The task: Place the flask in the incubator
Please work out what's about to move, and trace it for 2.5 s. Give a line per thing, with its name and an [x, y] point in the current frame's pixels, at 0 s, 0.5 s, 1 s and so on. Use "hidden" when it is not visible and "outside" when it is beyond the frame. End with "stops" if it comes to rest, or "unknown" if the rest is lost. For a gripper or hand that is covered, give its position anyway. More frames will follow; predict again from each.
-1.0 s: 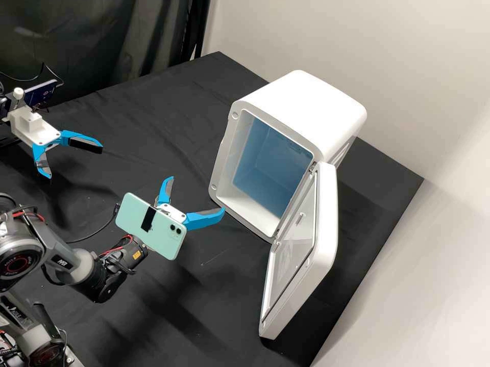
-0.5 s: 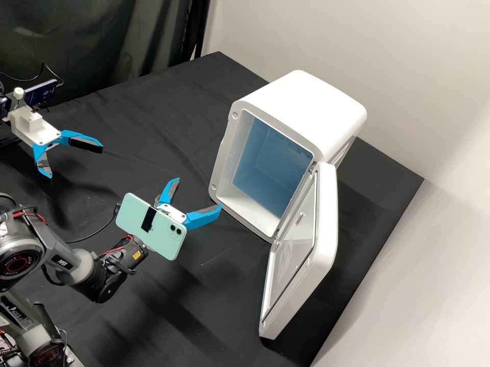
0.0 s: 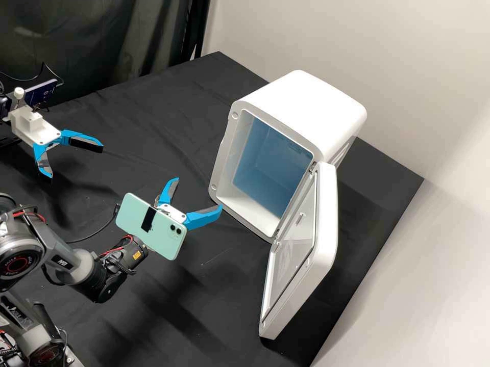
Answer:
robot's right gripper: [194, 211] [182, 216] [181, 229] [184, 229] [197, 226] [193, 227]

